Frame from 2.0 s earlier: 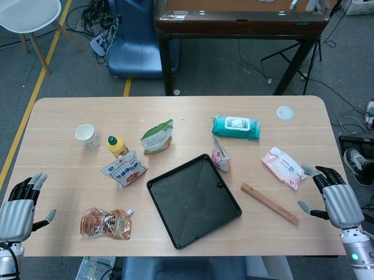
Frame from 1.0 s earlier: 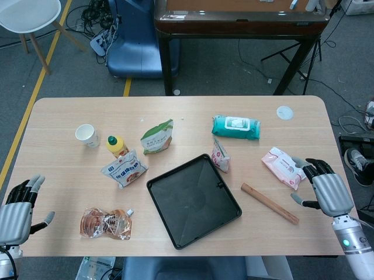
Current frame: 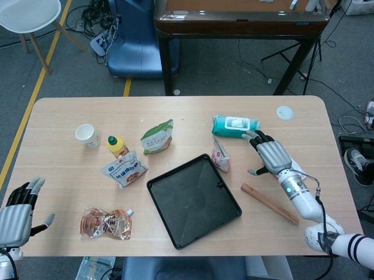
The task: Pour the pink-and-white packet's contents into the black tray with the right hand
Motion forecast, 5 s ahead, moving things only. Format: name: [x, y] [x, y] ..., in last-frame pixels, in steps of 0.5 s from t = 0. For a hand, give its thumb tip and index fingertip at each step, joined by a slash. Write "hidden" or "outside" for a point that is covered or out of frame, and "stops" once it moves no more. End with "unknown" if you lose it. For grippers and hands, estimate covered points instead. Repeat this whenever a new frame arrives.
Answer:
pink-and-white packet: [220, 156] [220, 156] [220, 156] [220, 156] [222, 157] [224, 161] [231, 168] [229, 170] stops
right hand: [248, 171]/[243, 136] [233, 168]/[225, 135] [224, 165]/[214, 135] [220, 163]/[211, 138] [223, 163]/[217, 142] [225, 168]/[223, 147] [232, 176]/[234, 152] [234, 181]/[233, 151] [240, 181]/[236, 148] [234, 181]/[226, 150] [232, 184]/[221, 155]

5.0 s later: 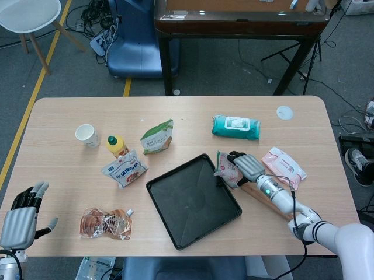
pink-and-white packet: [227, 171] [229, 171] [231, 168] [227, 166] [217, 167] [217, 168] [219, 166] [217, 168] [223, 171] [230, 174] [234, 181]
left hand: [57, 219]/[48, 184] [57, 219]/[48, 184] [57, 219]/[48, 183] [57, 218]/[47, 182] [54, 219]/[43, 184] [53, 219]/[41, 185] [53, 219]/[41, 185] [54, 220]/[42, 185] [59, 219]/[48, 184] [62, 220]/[53, 184] [64, 220]/[56, 185]
right hand: [232, 184]/[221, 155] [233, 183]/[223, 157] [233, 178]/[227, 157] [232, 177]/[223, 157] [224, 176]/[210, 163] [222, 174]/[208, 165] [223, 172]/[208, 164] [221, 174]/[208, 165] [229, 180]/[219, 163] [233, 185]/[228, 163] [237, 191]/[232, 170]

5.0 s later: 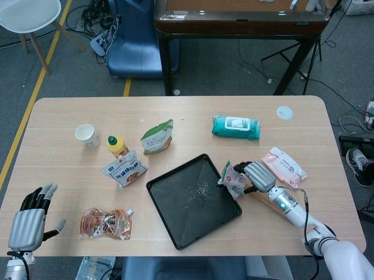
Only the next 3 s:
left hand: [64, 220]/[56, 185] [67, 220]/[59, 185] [68, 221]/[61, 186] [68, 221]/[60, 186] [69, 221]/[62, 186] [70, 219]/[63, 184] [69, 215]/[63, 179]
right hand: [237, 191]/[232, 170] [238, 191]/[232, 170] [240, 186]/[234, 166] [235, 187]/[227, 167] [235, 190]/[224, 165] [239, 186]/[229, 157] [263, 180]/[260, 152]

